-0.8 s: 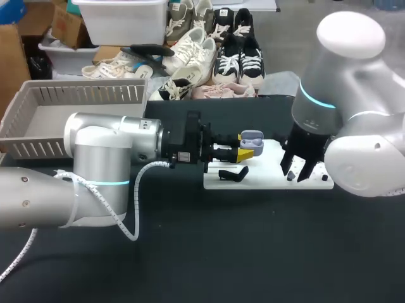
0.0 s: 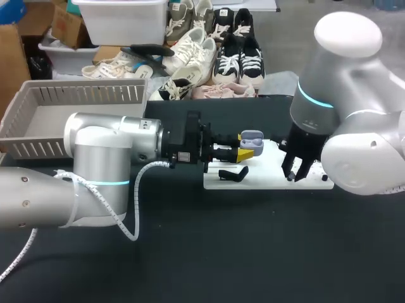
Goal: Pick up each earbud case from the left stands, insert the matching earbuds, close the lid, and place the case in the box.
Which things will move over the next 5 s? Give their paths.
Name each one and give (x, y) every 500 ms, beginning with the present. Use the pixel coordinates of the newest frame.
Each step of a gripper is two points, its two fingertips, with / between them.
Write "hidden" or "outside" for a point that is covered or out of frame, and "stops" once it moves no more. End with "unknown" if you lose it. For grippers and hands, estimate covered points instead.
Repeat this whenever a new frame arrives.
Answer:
lavender earbud: (291, 175) (296, 162) (301, 148) (298, 135) (270, 127) (260, 127) (260, 130) (254, 135) (250, 135) stops
robot's right gripper: (290, 176)/(296, 179) (293, 171)/(299, 174) (306, 158)/(312, 160) (295, 131)/(302, 132) (266, 128)/(273, 127) (257, 126)/(264, 125) (258, 127)/(264, 126) (249, 134)/(256, 132) (246, 135)/(253, 133) stops

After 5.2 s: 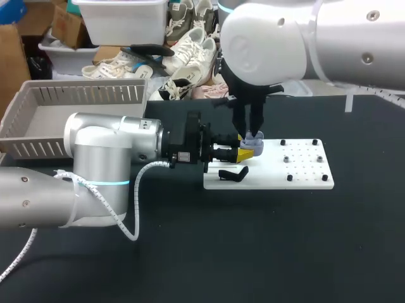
lavender earbud case: (252, 143) (252, 143) (252, 143) (252, 144) (252, 143) (252, 143) (252, 144) (235, 135) (207, 119) (179, 102) (133, 95)
robot's left gripper: (252, 144)/(252, 152) (252, 144)/(252, 152) (252, 144)/(252, 152) (252, 144)/(253, 152) (252, 144)/(253, 152) (252, 144)/(252, 152) (252, 144)/(252, 152) (252, 144)/(252, 152) (231, 127)/(233, 135) (176, 100)/(179, 108) (122, 93)/(128, 99)
robot's right gripper: (245, 136)/(252, 135) (245, 137)/(252, 136) (245, 139)/(251, 137) (245, 142)/(252, 141) (239, 137)/(257, 133) (253, 115)/(290, 114) (257, 129)/(296, 130) (256, 123)/(296, 125) (269, 106)/(307, 106) (273, 112)/(311, 111) (273, 112)/(311, 112)

